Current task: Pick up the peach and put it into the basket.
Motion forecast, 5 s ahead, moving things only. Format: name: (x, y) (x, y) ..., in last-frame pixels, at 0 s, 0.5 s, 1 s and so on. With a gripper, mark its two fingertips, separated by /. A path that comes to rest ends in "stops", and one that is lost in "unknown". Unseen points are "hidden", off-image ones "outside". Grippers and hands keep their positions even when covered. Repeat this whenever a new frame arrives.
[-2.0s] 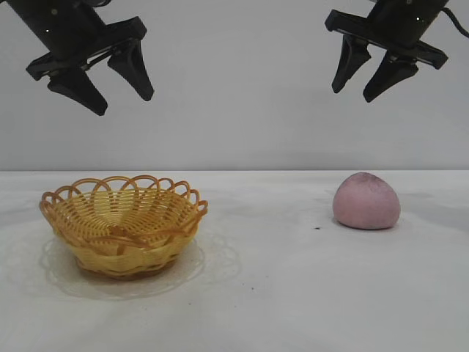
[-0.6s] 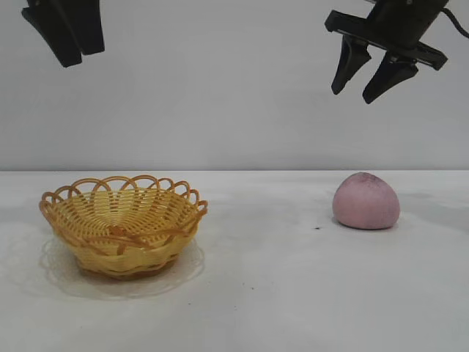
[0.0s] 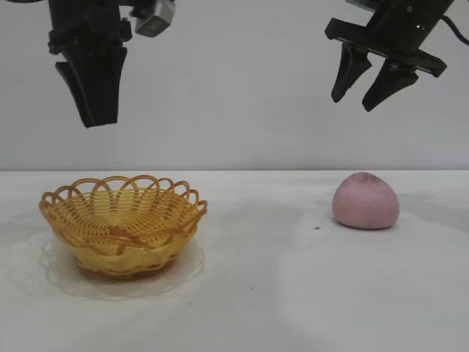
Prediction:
yellow wicker basket: (123, 226) (123, 226) (125, 226) (151, 220) (200, 195) (241, 173) (246, 195) (247, 200) stops
left gripper: (96, 125)/(106, 122) (97, 160)/(107, 160) (101, 195)/(108, 199) (115, 195)/(121, 198) (140, 186)/(147, 178) (166, 181)/(173, 163) (173, 206)/(180, 189) (148, 203)/(184, 180) (78, 149)/(119, 129) (0, 82)/(9, 78) outside
right gripper: (335, 101)/(367, 110) (337, 101)/(369, 110) (340, 101)/(371, 110) (341, 101)/(372, 110) (341, 101)/(373, 110) (341, 101)/(373, 110) (341, 101)/(372, 110) (341, 105)/(373, 114) (344, 112)/(375, 121) (345, 115)/(377, 125) (346, 116)/(377, 125)

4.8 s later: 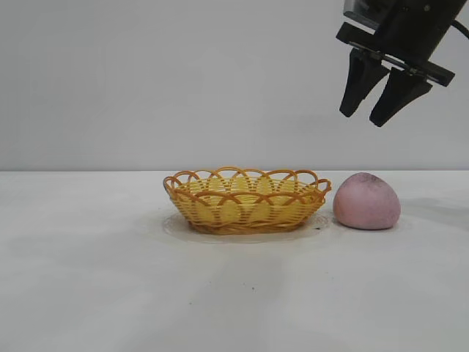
pink peach: (366, 202) (366, 202) (366, 202) (366, 202) (366, 202) (366, 202) (366, 202) (362, 191) (356, 170) (350, 149) (275, 103)
right gripper: (346, 116)/(377, 125) (346, 116)/(377, 125) (346, 116)/(377, 125) (346, 116)/(377, 126) (346, 116)/(377, 125) (351, 119)/(382, 128) (374, 144)/(391, 145) (354, 146)/(370, 145) (352, 140)/(365, 138) (350, 134)/(360, 132) (276, 87)/(285, 86)

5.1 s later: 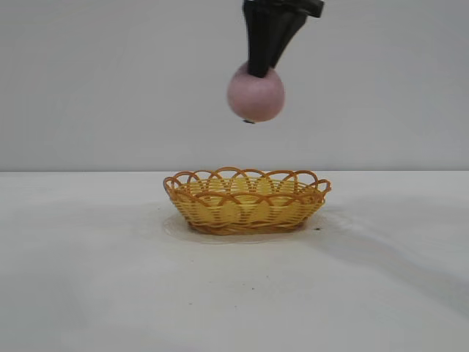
pink peach: (256, 92) (250, 131) (253, 179) (242, 195) stops
right gripper: (257, 76)/(267, 74) (252, 112)/(262, 110) (251, 162)/(262, 159) (281, 151)/(302, 150) (351, 132)/(374, 132) (421, 114)/(446, 113) (449, 100)/(468, 100) outside outside outside outside

